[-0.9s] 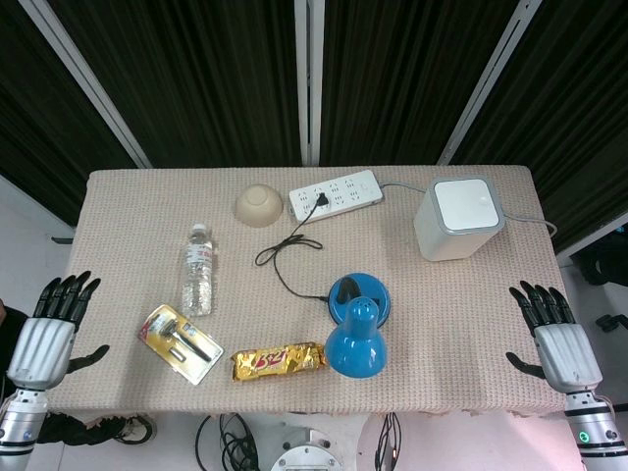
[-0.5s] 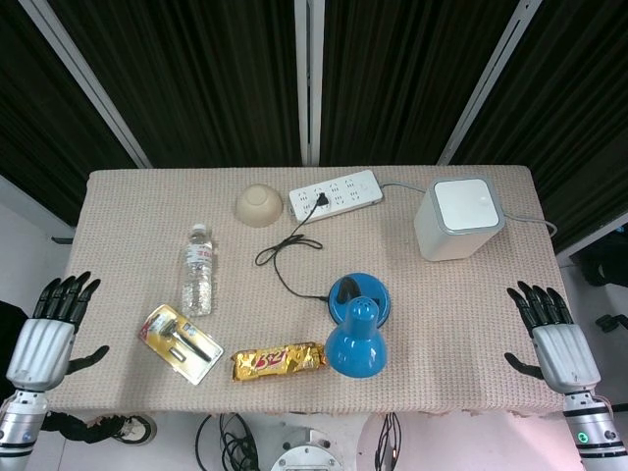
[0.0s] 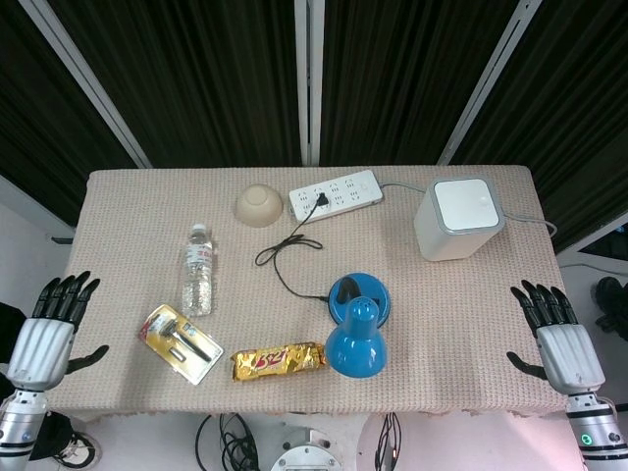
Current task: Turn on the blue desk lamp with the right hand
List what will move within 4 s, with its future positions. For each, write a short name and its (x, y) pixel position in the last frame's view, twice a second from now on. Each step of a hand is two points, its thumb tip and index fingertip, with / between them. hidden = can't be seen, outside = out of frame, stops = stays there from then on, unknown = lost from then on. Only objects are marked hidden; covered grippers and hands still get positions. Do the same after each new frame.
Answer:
right robot hand: (508, 353)/(511, 288) (478, 340)/(466, 284) (443, 345)/(411, 290) (416, 350)/(383, 302) (410, 349)/(379, 302) (409, 350)/(378, 302) (413, 352)/(385, 303) (417, 353)/(392, 304) (421, 354)/(396, 302)

